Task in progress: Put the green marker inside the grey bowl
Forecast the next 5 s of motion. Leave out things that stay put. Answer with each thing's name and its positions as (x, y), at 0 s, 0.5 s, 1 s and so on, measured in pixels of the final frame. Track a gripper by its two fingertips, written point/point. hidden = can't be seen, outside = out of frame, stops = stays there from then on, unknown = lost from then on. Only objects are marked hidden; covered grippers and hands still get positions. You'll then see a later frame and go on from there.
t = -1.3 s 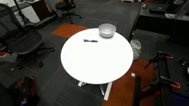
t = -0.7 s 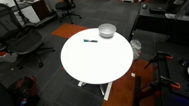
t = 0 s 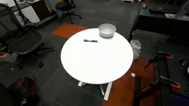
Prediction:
gripper: outside outside (112, 5)/(112, 13) (102, 14)/(101, 22) (96, 21)/(95, 29) (94, 28)/(93, 34) (93, 32)/(93, 38) (93, 33)/(92, 40) (92, 36)/(92, 42) (92, 38)/(92, 44) (91, 38)/(91, 44)

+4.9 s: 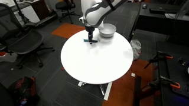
green marker: (91, 41) (90, 41) (90, 41) (89, 34) (91, 25) (100, 18) (105, 19) (106, 25) (106, 31) (105, 32) (105, 32)
gripper: (91, 38)/(91, 44) (92, 39)/(91, 44) (91, 41)/(91, 43) (90, 37)/(89, 38) (91, 24)/(91, 25) (103, 16)/(102, 18) (107, 19)/(106, 20) (108, 24)/(108, 25) (110, 26)/(108, 28) (111, 24)/(107, 29) (111, 24)/(107, 29)

